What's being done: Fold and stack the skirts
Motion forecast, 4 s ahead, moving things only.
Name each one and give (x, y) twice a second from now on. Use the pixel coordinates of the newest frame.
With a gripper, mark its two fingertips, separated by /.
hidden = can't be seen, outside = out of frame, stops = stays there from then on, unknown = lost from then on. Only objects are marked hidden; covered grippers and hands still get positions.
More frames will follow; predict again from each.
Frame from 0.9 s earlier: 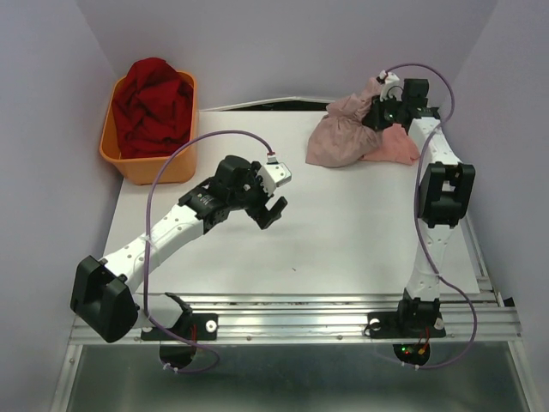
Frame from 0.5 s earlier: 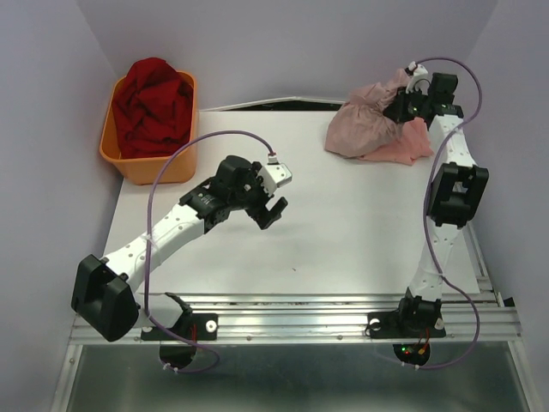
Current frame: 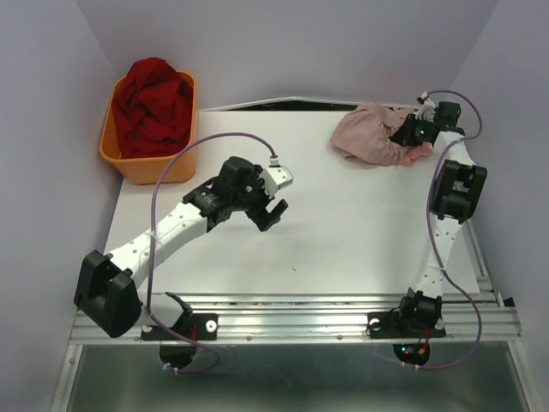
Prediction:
robot's left gripper: (265, 196)/(280, 219) (264, 200)/(279, 223) (263, 199)/(279, 221) (257, 194)/(274, 214) (258, 194)/(275, 213) (259, 191)/(277, 210) (256, 188)/(274, 204) (225, 117)/(250, 131) (207, 181)/(231, 192)
robot's right gripper: (391, 139)/(393, 140) (387, 131)/(405, 136) (403, 100)/(424, 105) (398, 92)/(424, 98) (419, 94)/(441, 98) (391, 107)/(394, 108) (377, 115)/(391, 119) (381, 85)/(406, 85) (376, 176)/(400, 168)

